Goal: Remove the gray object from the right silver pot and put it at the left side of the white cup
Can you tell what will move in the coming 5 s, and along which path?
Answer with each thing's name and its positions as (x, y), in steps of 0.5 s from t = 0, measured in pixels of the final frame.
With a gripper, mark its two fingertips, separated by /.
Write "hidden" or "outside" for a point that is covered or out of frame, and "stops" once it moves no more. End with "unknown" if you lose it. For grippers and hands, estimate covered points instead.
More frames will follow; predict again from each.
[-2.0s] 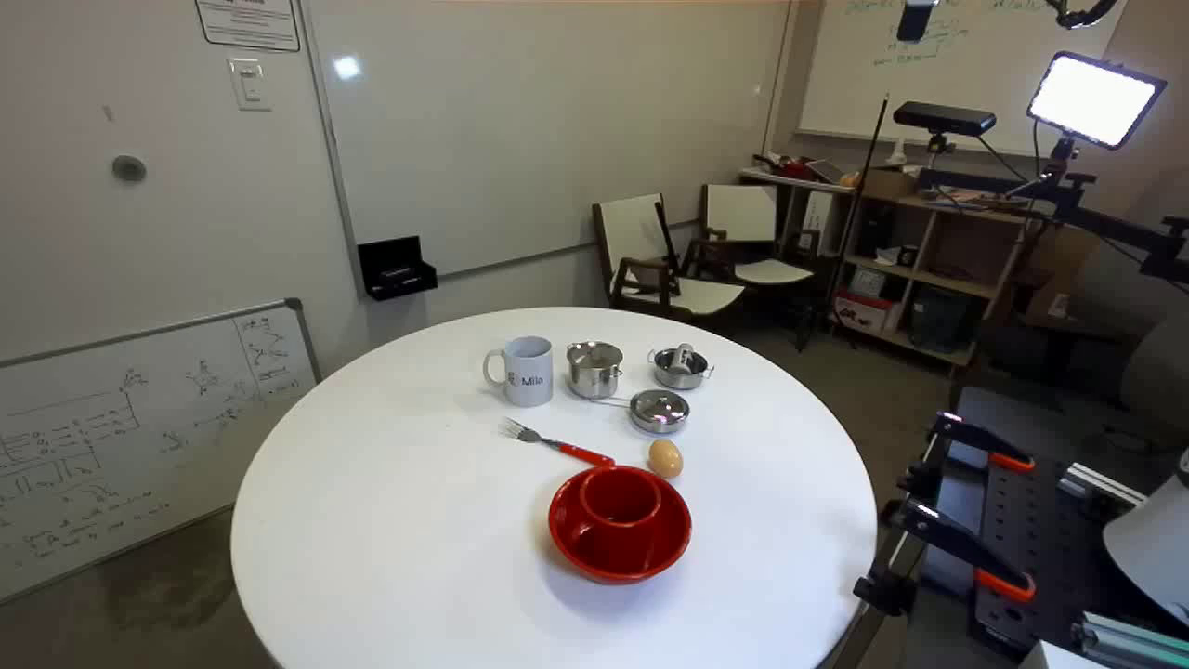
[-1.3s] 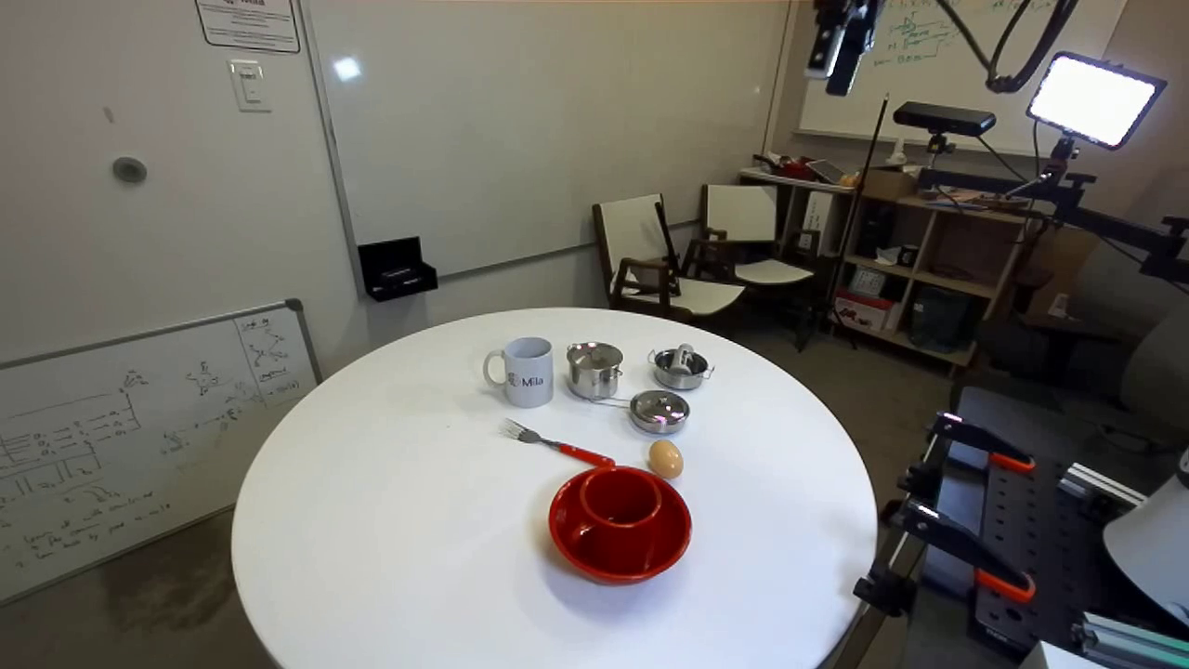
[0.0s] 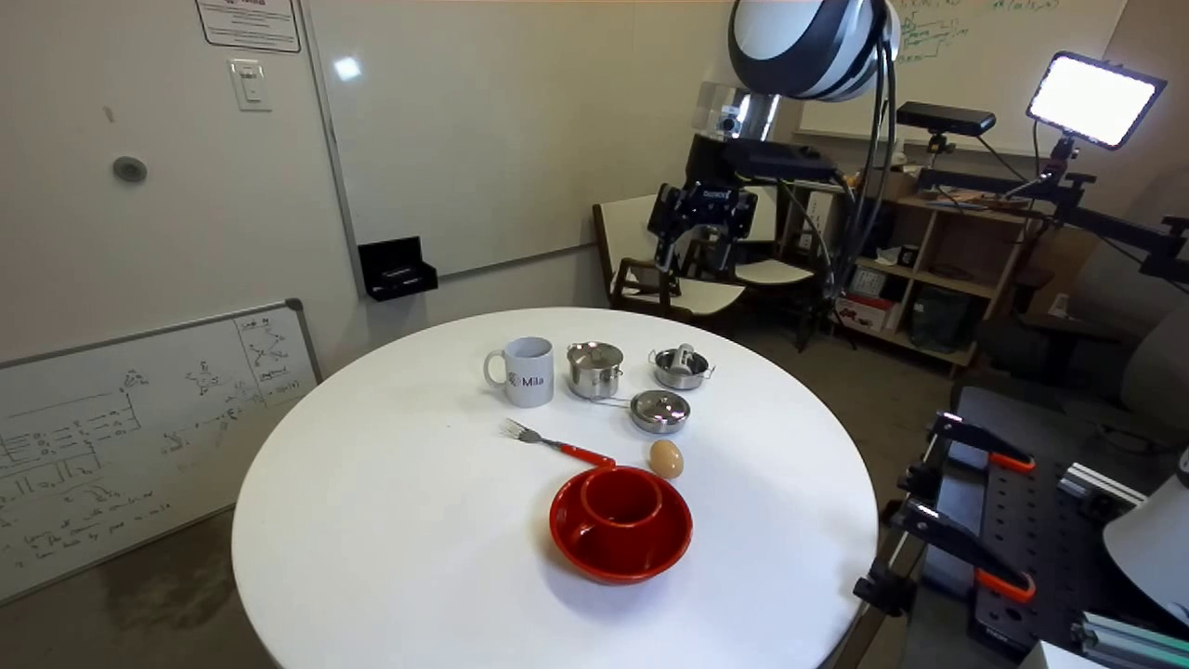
gripper: (712, 266)/(662, 268) (724, 279)/(671, 278) (707, 309)/(653, 302) (709, 329)/(657, 320) (711, 341)/(662, 336) (706, 343)/(662, 340) (702, 346)/(660, 343) (703, 357)/(667, 354) (704, 360)/(672, 358) (702, 361)/(673, 359) (695, 364)/(674, 362)

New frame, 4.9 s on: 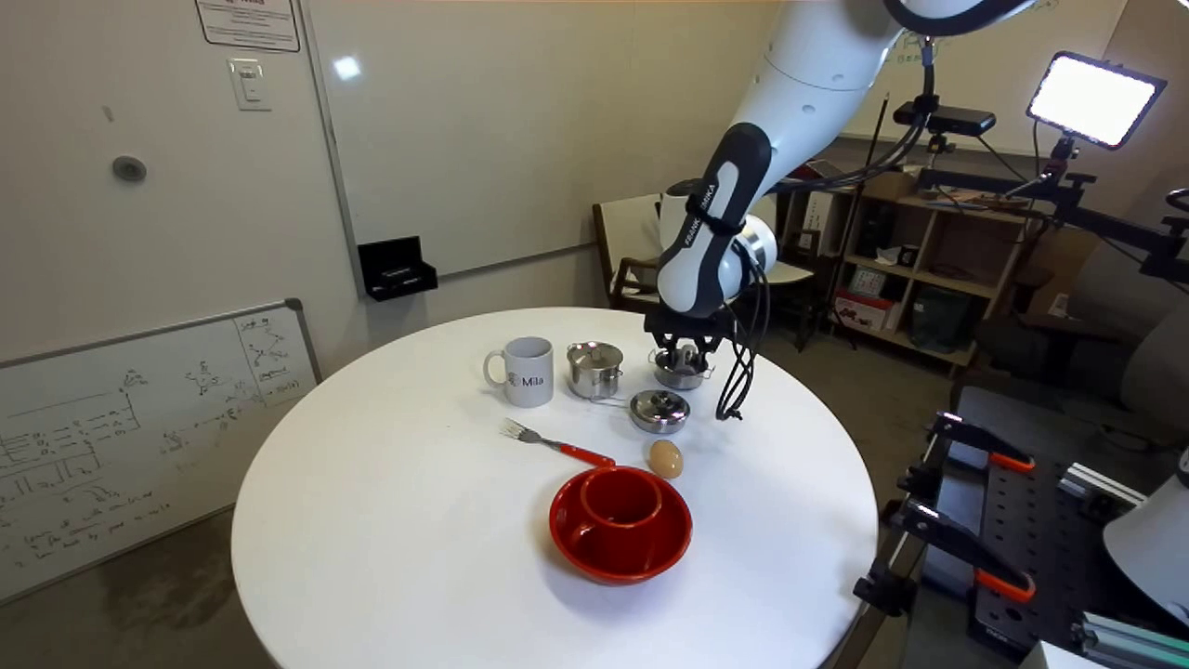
small gray cup: (682, 361) (681, 357) (680, 341) (669, 308) (622, 282) (587, 274) (555, 275) (476, 297) (464, 347) (466, 379) (437, 380)
gripper: (698, 364)/(674, 362) (691, 364)/(671, 362) (688, 343)/(667, 342) (682, 308)/(660, 308) (629, 272)/(606, 273) (589, 264)/(567, 267) (563, 270)/(541, 273) (465, 272)/(443, 276) (476, 350)/(463, 359) (471, 375)/(462, 388) (432, 370)/(424, 381)

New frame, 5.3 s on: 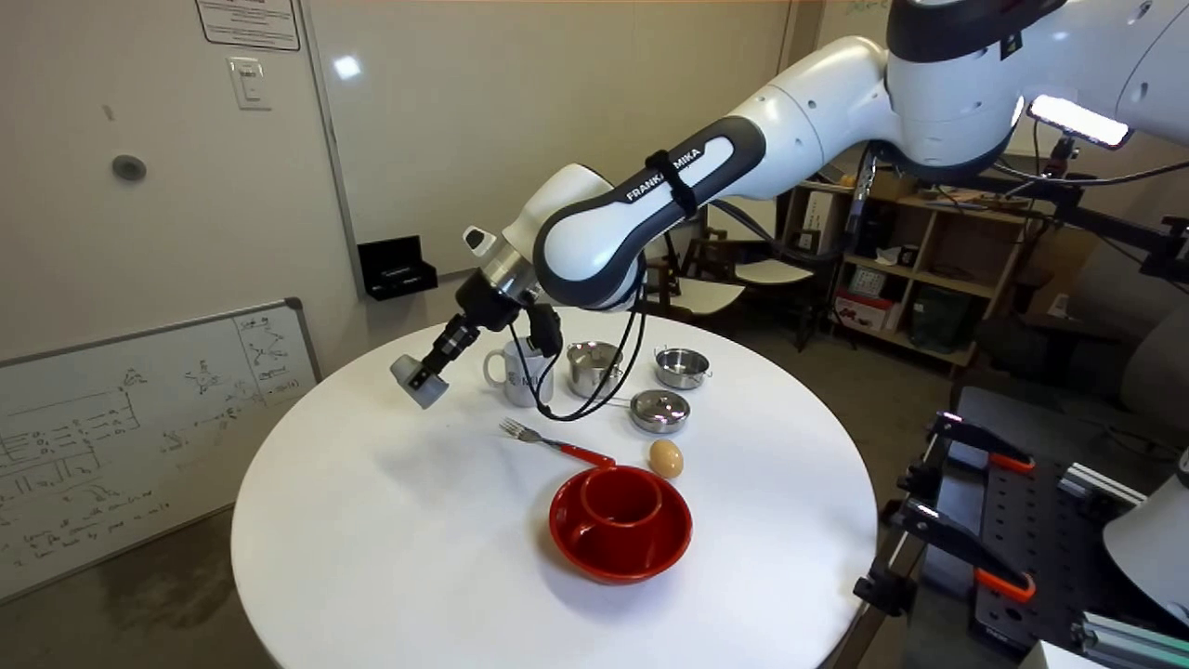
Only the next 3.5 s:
small gray cup: (418, 381) (430, 397) (443, 412) (449, 421) stops
gripper: (422, 376)/(413, 386) (433, 383)/(424, 394) (446, 407)/(439, 421) (450, 410)/(445, 427) (459, 416)/(453, 433) (468, 411)/(459, 437) (479, 400)/(466, 438) (471, 345)/(452, 379)

